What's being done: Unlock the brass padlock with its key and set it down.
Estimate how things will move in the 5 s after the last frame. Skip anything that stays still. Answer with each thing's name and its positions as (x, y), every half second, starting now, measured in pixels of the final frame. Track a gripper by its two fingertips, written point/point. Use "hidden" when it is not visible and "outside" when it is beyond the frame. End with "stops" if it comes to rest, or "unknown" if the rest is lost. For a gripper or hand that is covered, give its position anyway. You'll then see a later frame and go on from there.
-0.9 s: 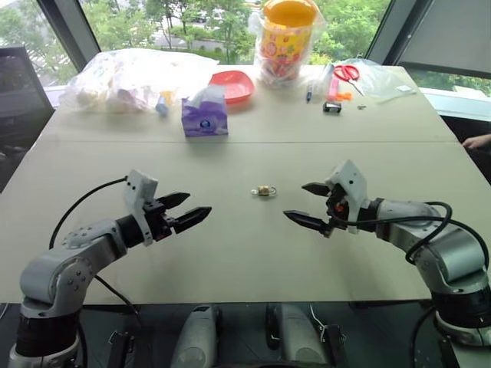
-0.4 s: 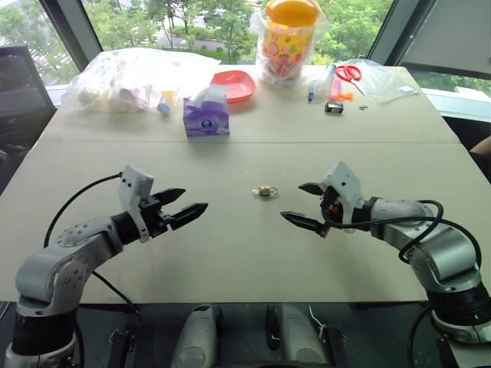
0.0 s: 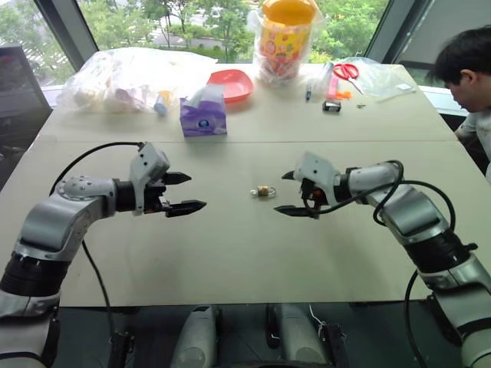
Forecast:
brass padlock: (266, 191) (262, 191) (260, 191) (257, 180) (254, 167) (251, 162) (251, 163) (253, 167) (250, 167) stops
small silver key: (255, 192) (251, 192) (249, 192) (247, 179) (243, 166) (240, 161) (241, 162) (242, 166) (238, 166) (237, 165) hidden
left gripper: (192, 179)/(206, 204) (200, 193)/(214, 220) (199, 195)/(213, 222) (211, 177)/(225, 194) (228, 163)/(235, 172) (238, 159)/(240, 163) (241, 160)/(242, 163) (243, 164)/(243, 167) (235, 166)/(238, 172) (242, 160)/(244, 164) (243, 158)/(245, 166)
right gripper: (281, 178)/(273, 209) (269, 177)/(265, 204) (256, 184)/(255, 202) (253, 176)/(252, 184) (250, 161)/(249, 172) (248, 156)/(247, 168) (248, 156)/(247, 168) (249, 161)/(248, 173) (246, 160)/(244, 173) (244, 159)/(243, 171) (242, 158)/(242, 171)

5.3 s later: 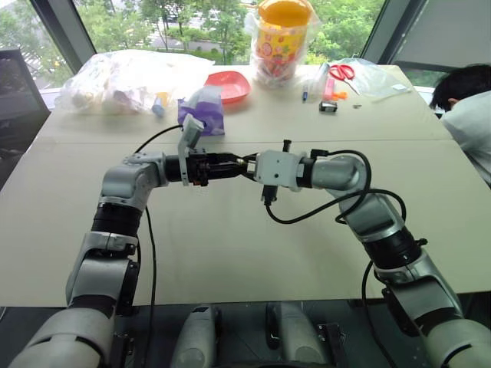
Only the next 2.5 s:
left gripper: (242, 158)/(245, 170) (242, 160)/(244, 168) (241, 163)/(242, 168) (240, 163)/(241, 167) (244, 165)/(245, 170) (246, 167)/(247, 173)
right gripper: (241, 158)/(241, 173) (241, 158)/(240, 172) (252, 155)/(250, 166) (259, 158)/(257, 164) (255, 167)/(254, 171) (273, 174)/(271, 177)

